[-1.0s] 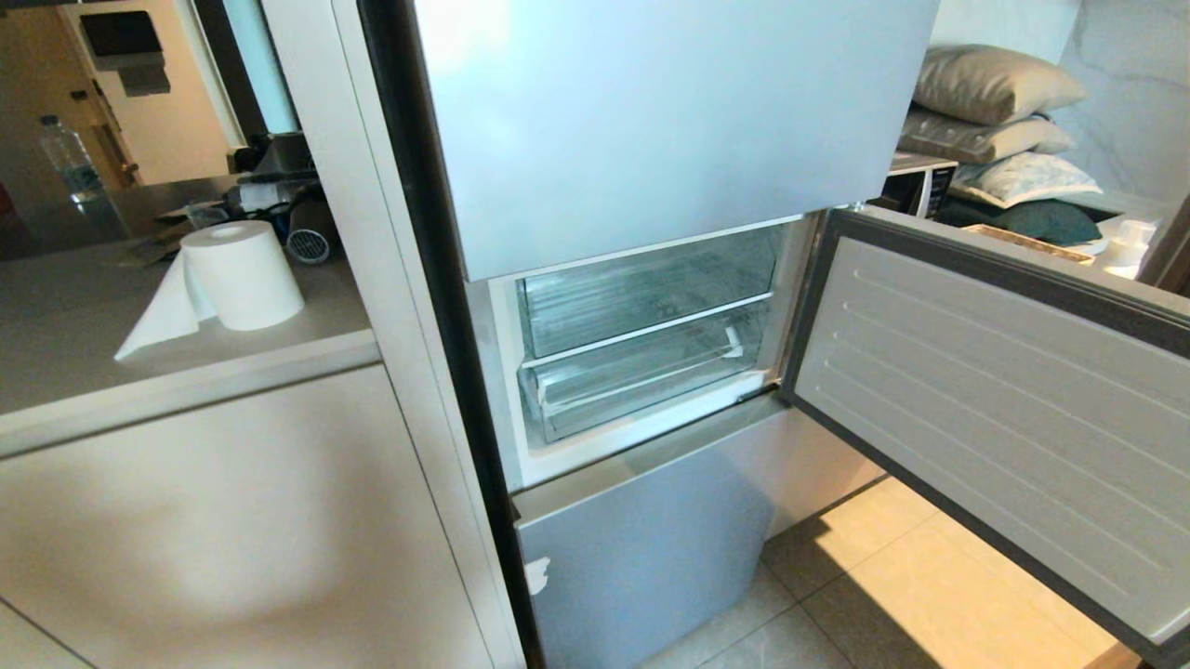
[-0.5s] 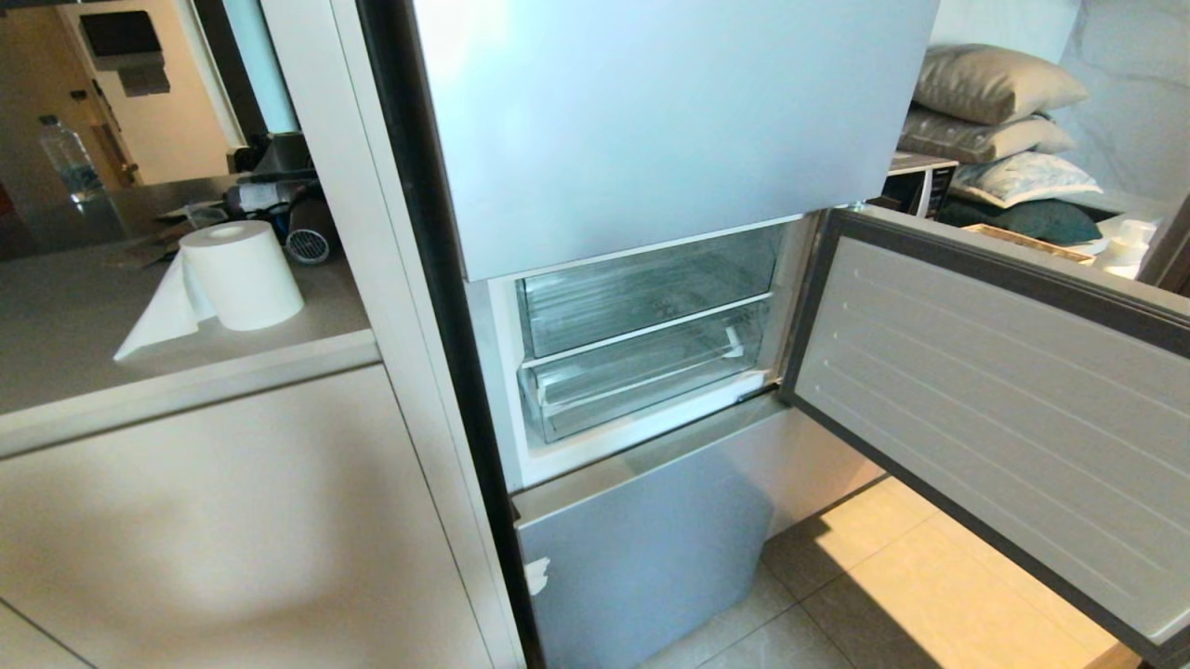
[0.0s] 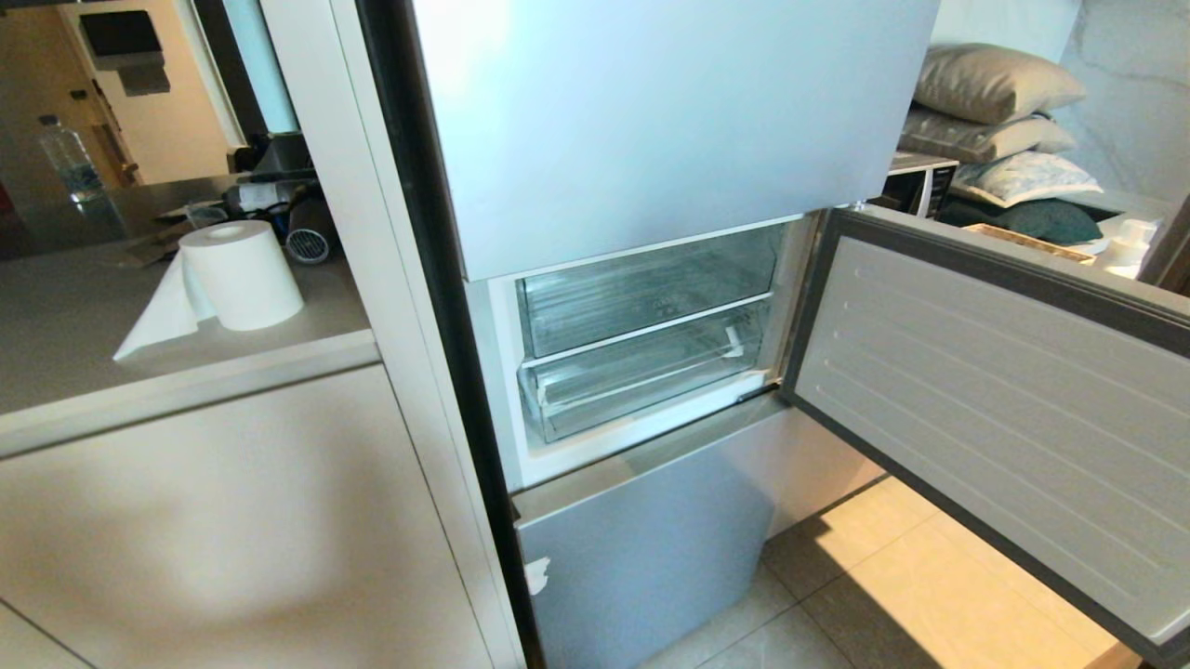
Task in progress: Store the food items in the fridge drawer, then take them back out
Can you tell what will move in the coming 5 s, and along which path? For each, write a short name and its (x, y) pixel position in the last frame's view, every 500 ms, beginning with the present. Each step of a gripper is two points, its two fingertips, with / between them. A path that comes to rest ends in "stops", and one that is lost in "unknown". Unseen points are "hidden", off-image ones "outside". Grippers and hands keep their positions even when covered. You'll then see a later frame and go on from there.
silver fridge door: (1019, 407) (1018, 410) (1006, 433) (982, 454) (955, 462) (922, 462) (833, 426) (743, 390) (666, 359) stops
robot's right gripper: outside outside outside outside outside (1044, 401)/(1045, 403) (876, 360)/(877, 361) (722, 314)/(723, 315) (790, 329)/(791, 330) (1083, 449)/(1085, 449) outside

